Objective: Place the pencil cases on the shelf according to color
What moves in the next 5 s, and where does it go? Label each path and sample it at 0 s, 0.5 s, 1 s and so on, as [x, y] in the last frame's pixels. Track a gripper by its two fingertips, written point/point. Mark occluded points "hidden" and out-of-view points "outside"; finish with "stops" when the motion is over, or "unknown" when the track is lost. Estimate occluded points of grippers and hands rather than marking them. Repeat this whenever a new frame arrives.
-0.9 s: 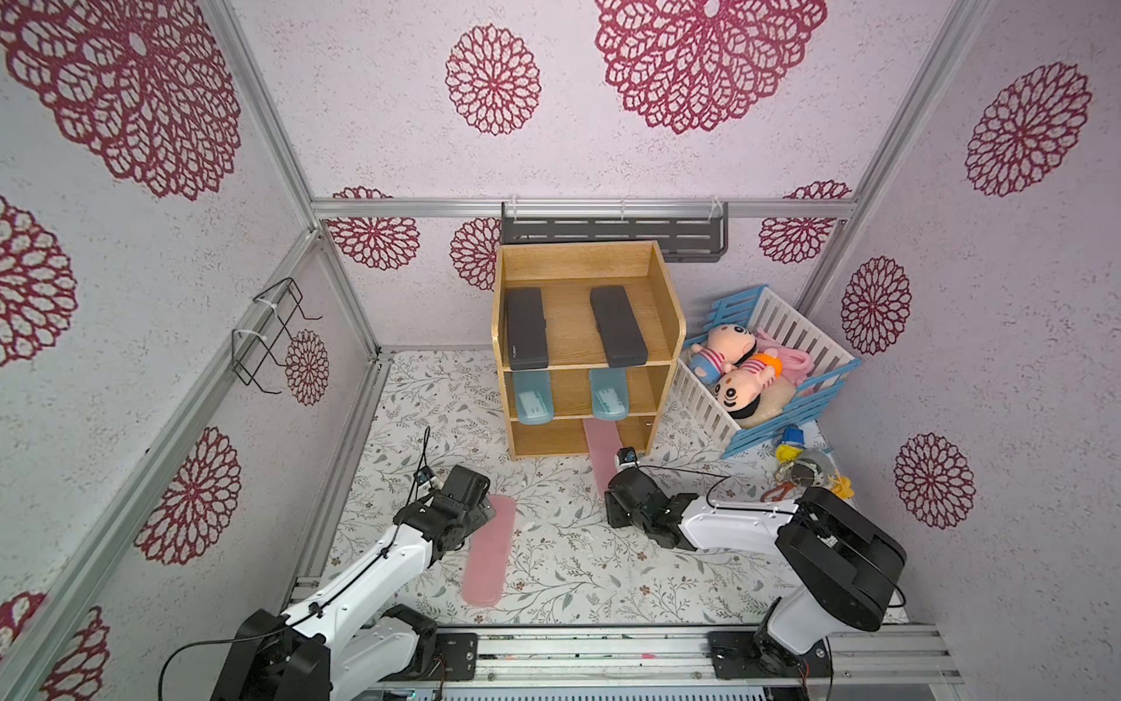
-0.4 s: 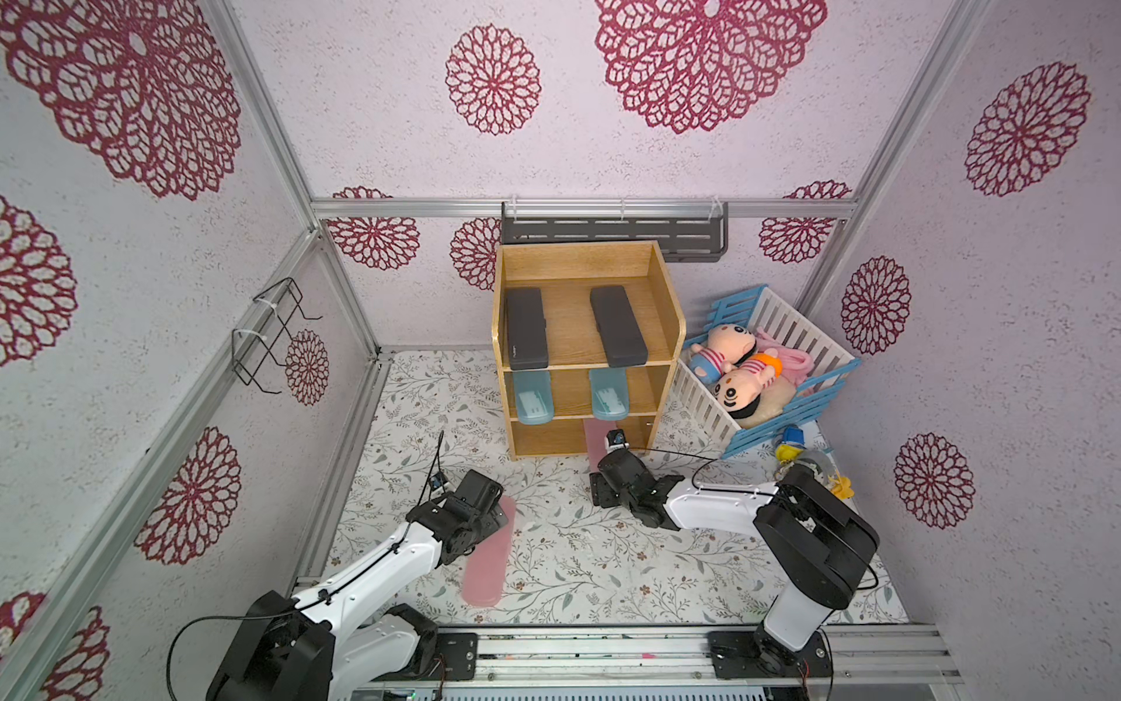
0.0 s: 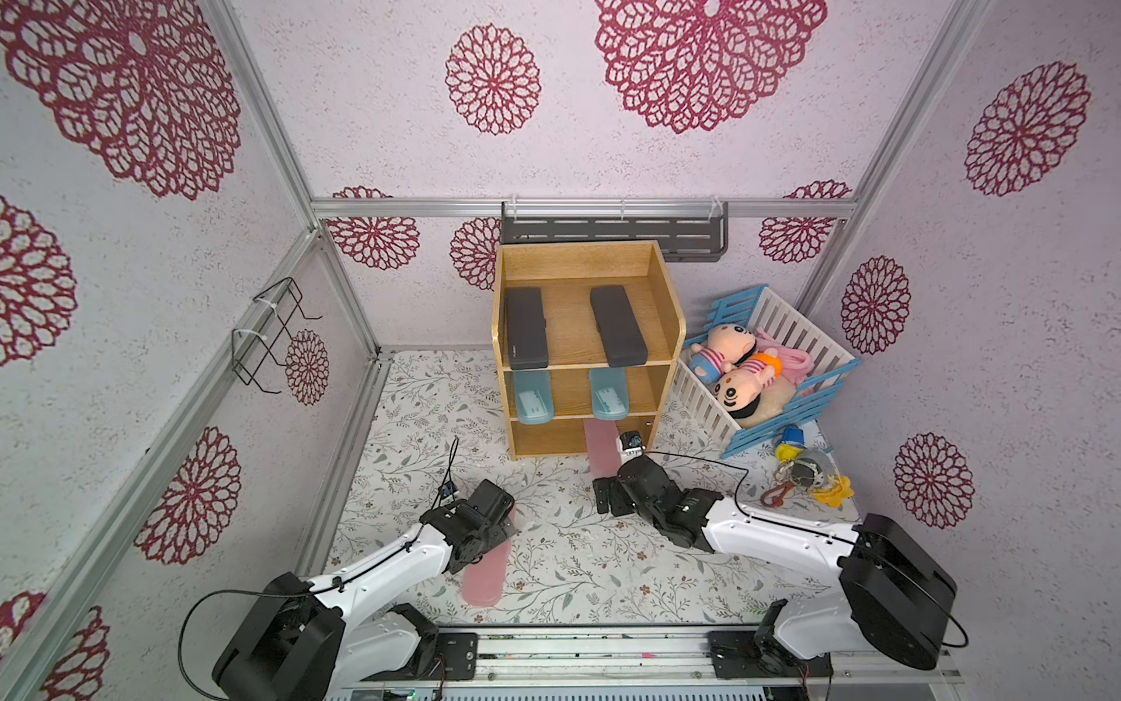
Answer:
pink pencil case: [489, 550] [520, 547] [520, 547] [520, 547] [525, 542] [532, 539] [538, 537] [553, 514] [566, 471] [556, 463] [552, 459]
robot's left gripper: [463, 552]/[502, 526] [506, 530]/[545, 506] [445, 527]/[484, 497] [411, 540]/[450, 506] [410, 544]/[449, 509] [417, 541]/[455, 508] [417, 540]/[455, 506] [409, 541]/[448, 507] [415, 523]/[454, 491] stops
robot's right gripper: [594, 485]/[635, 477] [597, 505]/[639, 495] [536, 545]/[579, 532] [490, 578]/[535, 562] [502, 587]/[547, 569] [538, 588]/[580, 565] [528, 582]/[568, 558] [558, 565]/[591, 549] [554, 493]/[587, 489] [531, 482]/[573, 476] [561, 511]/[582, 505]

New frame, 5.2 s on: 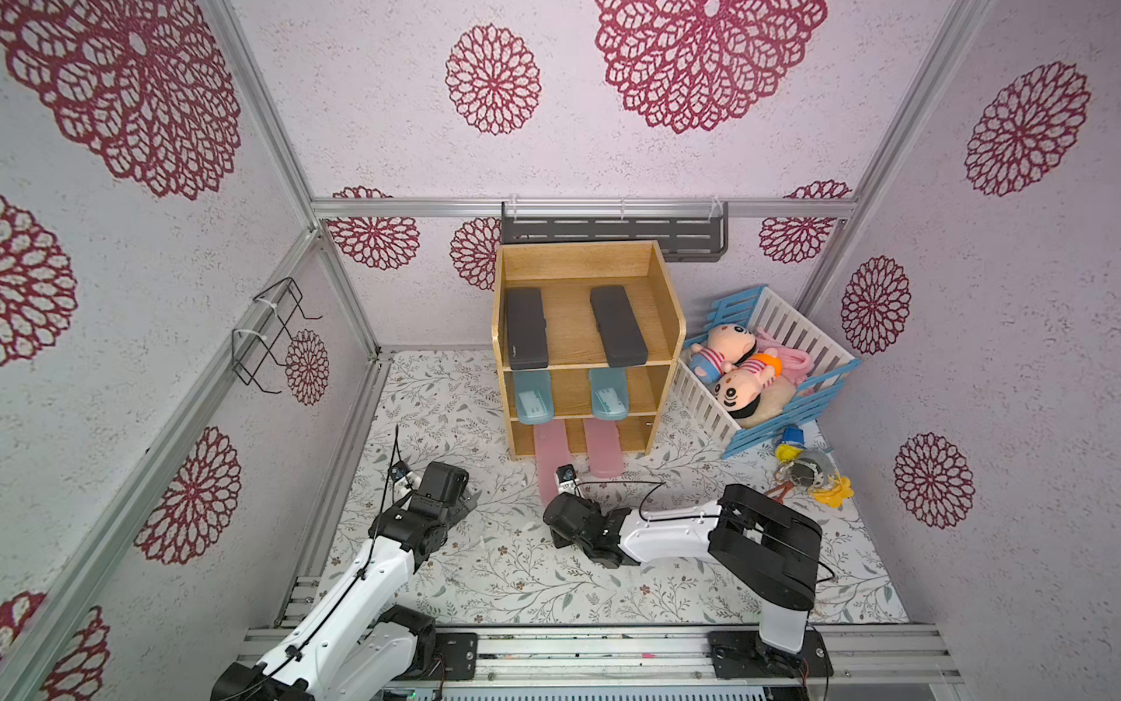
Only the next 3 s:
robot's left gripper: [420, 525]/[459, 494] [420, 525]/[459, 494] [410, 514]/[451, 486] [367, 474]/[410, 447] [365, 454]/[408, 432] [372, 443]/[415, 426] [374, 442]/[416, 425]
robot's right gripper: [553, 514]/[573, 508] [541, 479]/[564, 474] [565, 483]/[607, 471] [705, 440]/[754, 449] [712, 430]/[759, 434] stops

